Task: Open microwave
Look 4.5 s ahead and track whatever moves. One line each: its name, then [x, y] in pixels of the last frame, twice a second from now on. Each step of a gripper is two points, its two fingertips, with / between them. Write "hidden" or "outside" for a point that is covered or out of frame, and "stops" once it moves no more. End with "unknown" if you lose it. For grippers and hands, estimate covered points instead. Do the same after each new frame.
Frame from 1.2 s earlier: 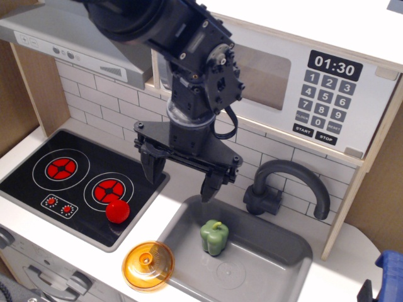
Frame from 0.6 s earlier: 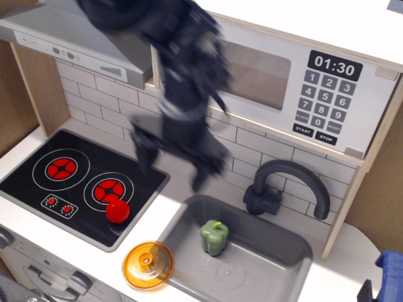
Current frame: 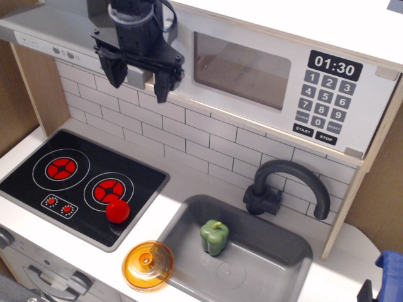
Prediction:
white microwave door: [269, 82] [269, 82] [269, 82] [268, 84] [265, 89] [262, 93] [259, 96] [259, 97] [258, 111] [272, 151]
black two-finger gripper: [117, 87]/[161, 103] [124, 74]/[167, 87] [135, 67]/[173, 79] [138, 75]/[166, 84] [136, 88]/[156, 95] [96, 93]/[128, 99] [44, 82]/[92, 85] [60, 76]/[107, 77] [105, 96]/[151, 103] [143, 139]/[193, 151]

